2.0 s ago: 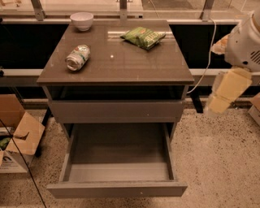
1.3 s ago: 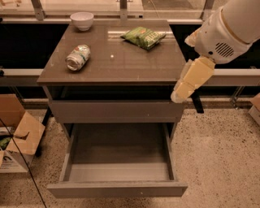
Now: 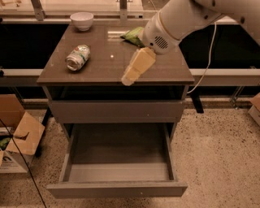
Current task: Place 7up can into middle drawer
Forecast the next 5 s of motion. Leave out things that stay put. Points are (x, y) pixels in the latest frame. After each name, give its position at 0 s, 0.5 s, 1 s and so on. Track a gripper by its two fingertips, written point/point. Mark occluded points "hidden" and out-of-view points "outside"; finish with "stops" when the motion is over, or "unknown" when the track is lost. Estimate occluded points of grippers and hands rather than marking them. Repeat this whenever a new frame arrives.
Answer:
robot gripper with yellow fingers: (126, 82)/(139, 37) (112, 79)/(129, 37) (101, 74)/(119, 37) (94, 71)/(112, 37) (88, 69)/(107, 37) (82, 67)/(101, 37) (75, 66)/(93, 38) (67, 65)/(86, 39) (66, 64)/(82, 42) (67, 64)/(79, 47) (67, 63)/(76, 51)

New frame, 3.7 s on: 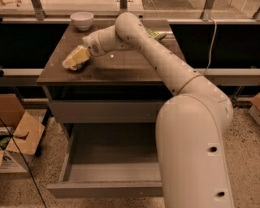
7up can: (78, 57) (77, 57) (77, 56) (77, 56) (77, 53) (78, 50) (85, 52) (95, 63) (106, 82) (113, 102) (118, 117)
robot gripper with yellow fingers: (65, 65)/(84, 39) (66, 64)/(81, 44) (67, 63)/(78, 48) (67, 63)/(75, 51) (68, 61)/(74, 49) (70, 59)/(75, 46) (78, 62)/(82, 48) (88, 74)/(93, 58) (99, 93)/(103, 76) (103, 113)/(109, 97) (107, 128)/(114, 113)

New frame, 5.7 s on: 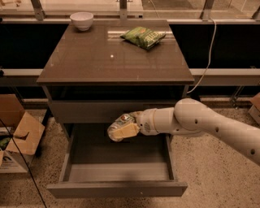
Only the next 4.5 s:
7up can: (121, 127) (119, 130) (117, 135) (116, 140) (116, 146) (116, 152) (116, 158) (117, 162) stops
robot gripper with yellow fingers: (112, 135)/(118, 123) (110, 137)/(116, 126) (109, 141)/(114, 131) (109, 146)/(114, 136) (109, 151)/(114, 142) (108, 156)/(114, 148) (107, 162)/(113, 154) (108, 165)/(114, 158) stops

